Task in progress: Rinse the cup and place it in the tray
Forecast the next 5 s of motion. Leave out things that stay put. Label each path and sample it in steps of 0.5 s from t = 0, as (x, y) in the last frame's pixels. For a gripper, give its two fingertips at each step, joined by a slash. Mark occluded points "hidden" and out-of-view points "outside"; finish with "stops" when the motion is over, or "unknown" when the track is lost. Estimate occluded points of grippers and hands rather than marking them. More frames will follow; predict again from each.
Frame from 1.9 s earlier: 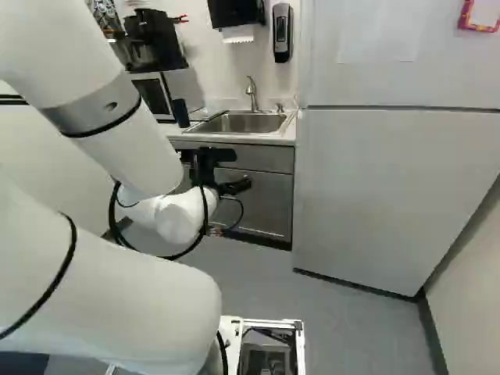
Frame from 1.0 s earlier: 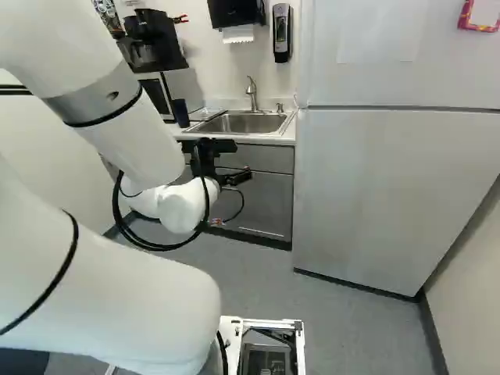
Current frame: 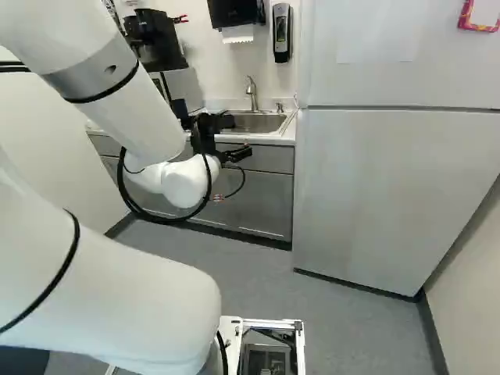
black robot gripper: (201, 144)/(246, 144) (200, 133)/(246, 133) (200, 124)/(245, 123) (200, 118)/(246, 118) (200, 113)/(246, 112) (200, 107)/(246, 106) (200, 99)/(246, 98) (199, 91)/(246, 89) (199, 83)/(246, 82) (198, 76)/(246, 74) (198, 70)/(245, 69)

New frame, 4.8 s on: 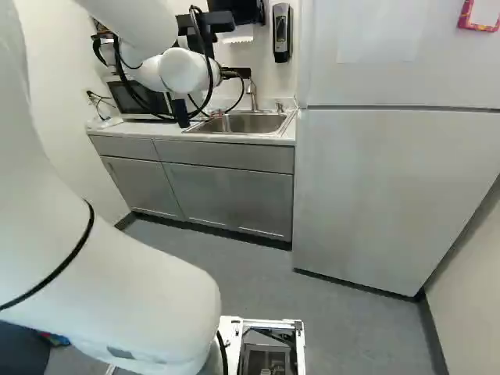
dark blue cup: (180, 113) (180, 113) (180, 113) (179, 114) (174, 117) (170, 121) (173, 123) (170, 127) (165, 130) (160, 133) (160, 134)
metal faucet handle: (251, 81) (251, 81) (251, 81) (250, 81) (248, 82) (250, 83) (259, 83) (261, 84) stops

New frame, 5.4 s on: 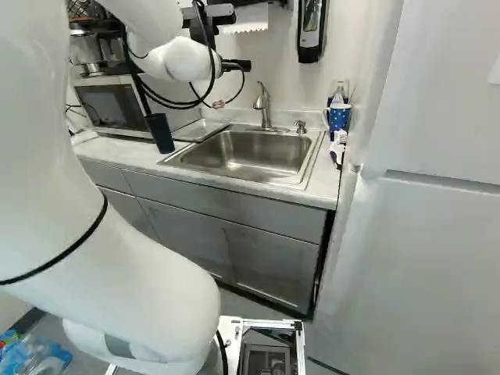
black robot gripper: (200, 66)/(247, 65) (207, 74)/(250, 72) (212, 83)/(253, 81) (220, 87)/(258, 87) (226, 86)/(261, 86) (228, 82)/(262, 81) (228, 81)/(262, 80) (227, 81)/(264, 79) (228, 82)/(268, 79) (229, 85)/(270, 83) (233, 95)/(273, 93)

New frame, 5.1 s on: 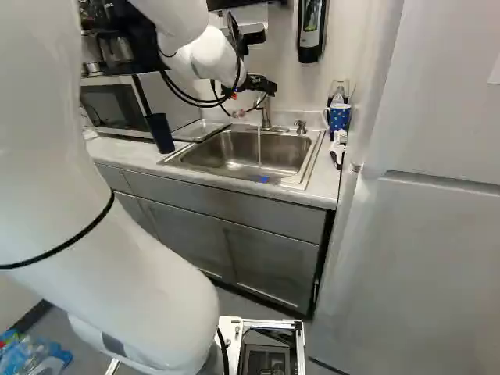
black robot gripper: (234, 97)/(273, 95) (232, 118)/(276, 116) (228, 122)/(273, 120) (225, 126)/(270, 123) (214, 127)/(259, 124) (199, 129)/(244, 126) (186, 129)/(230, 127) (174, 129)/(218, 127) (161, 130)/(205, 127) (153, 135)/(195, 131) (145, 141)/(186, 135)

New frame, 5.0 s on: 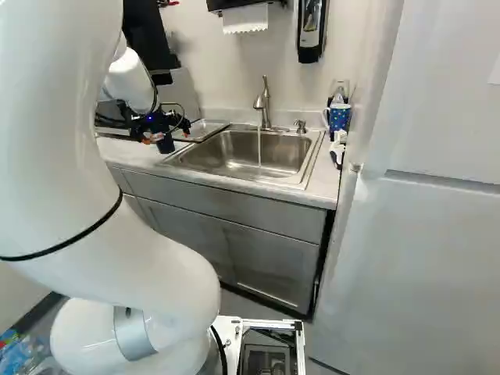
black robot gripper: (145, 141)/(186, 135) (147, 144)/(186, 138) (148, 141)/(186, 135) (148, 139)/(185, 133) (146, 137)/(183, 131) (145, 136)/(183, 130) (144, 135)/(182, 128) (144, 133)/(182, 127) (146, 133)/(184, 126) (148, 131)/(184, 125) (152, 130)/(180, 125)

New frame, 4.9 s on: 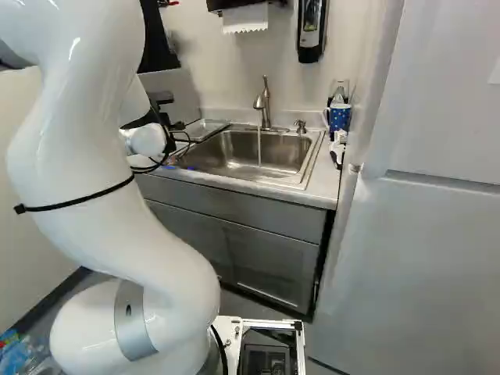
dark blue cup: (162, 133) (164, 132) (165, 128) (173, 123) (184, 119) (195, 118) (208, 119) (221, 121) (234, 127) (244, 134) (253, 141)
black robot gripper: (152, 130)/(180, 125) (153, 130)/(176, 126) (154, 124)/(177, 121) (161, 117)/(184, 114) (171, 113)/(195, 110) (183, 113)/(207, 110) (196, 113)/(220, 111) (210, 115)/(233, 113) (222, 120)/(245, 119) (232, 128)/(256, 127) (242, 135)/(265, 135)

